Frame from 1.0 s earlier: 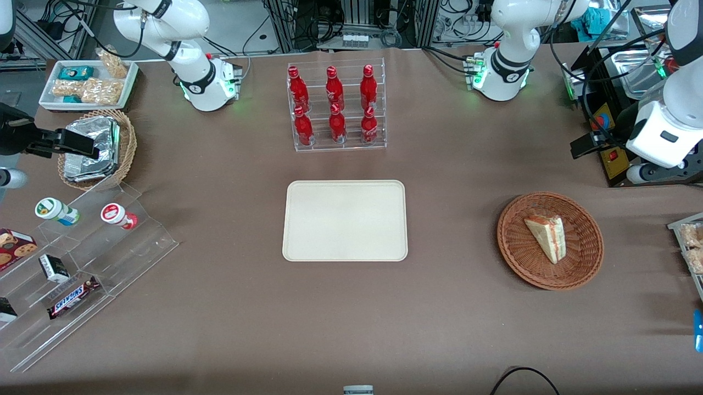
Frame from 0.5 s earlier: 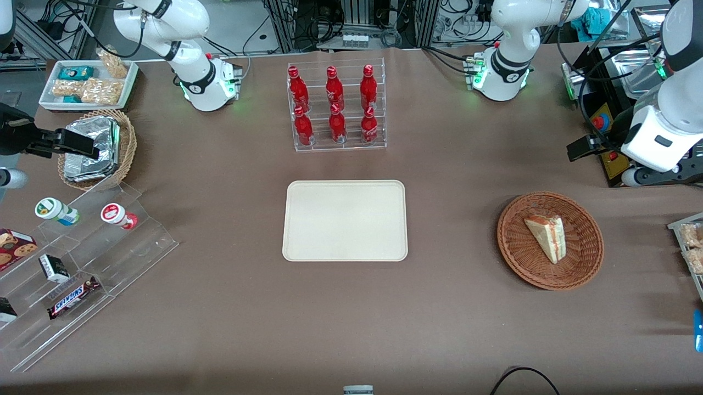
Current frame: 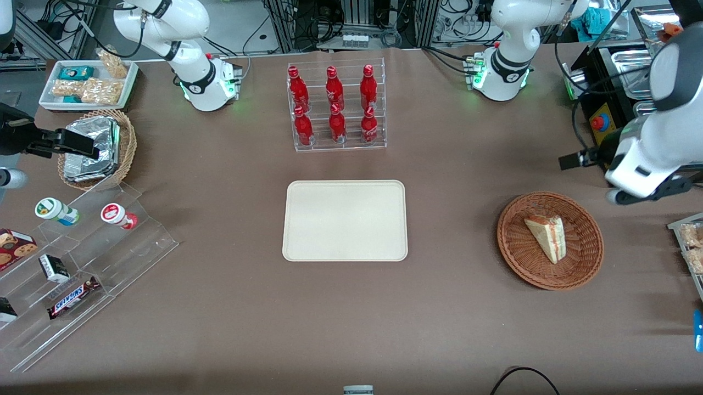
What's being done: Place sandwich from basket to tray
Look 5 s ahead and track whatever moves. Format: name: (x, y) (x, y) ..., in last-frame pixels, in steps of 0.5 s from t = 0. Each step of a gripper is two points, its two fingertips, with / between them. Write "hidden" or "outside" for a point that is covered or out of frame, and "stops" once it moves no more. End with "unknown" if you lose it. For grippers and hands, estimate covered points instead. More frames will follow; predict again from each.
wedge sandwich: (548, 236) (548, 236) (548, 236) (547, 237) (546, 238) (542, 238) (510, 222) (454, 215) (379, 215) (349, 207) (345, 202)
gripper: (563, 165)/(603, 155) (547, 210)/(577, 199) (534, 222)/(560, 209) (533, 233)/(559, 220) (535, 240)/(557, 228) (542, 239)/(550, 235) (532, 222)/(540, 219) (436, 198)/(442, 197) (371, 203)/(378, 202) (341, 193)/(356, 192) (335, 197)/(364, 195)

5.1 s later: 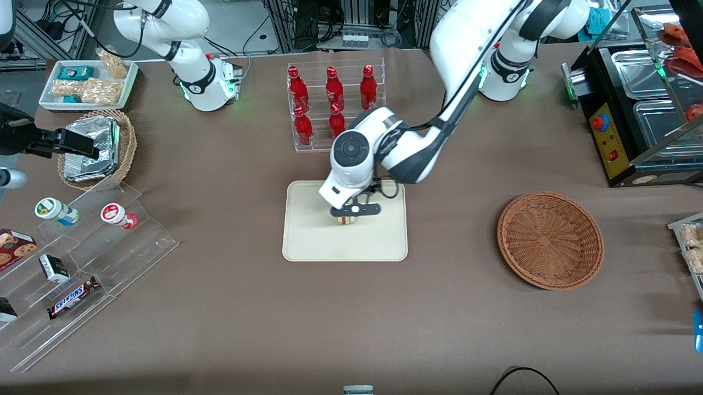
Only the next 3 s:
gripper: (340, 196)/(369, 194) (423, 192)/(459, 185) (531, 177)/(571, 167) (546, 163)/(584, 152) (557, 177)/(597, 165) (553, 182)/(593, 168) (551, 177)/(592, 165)

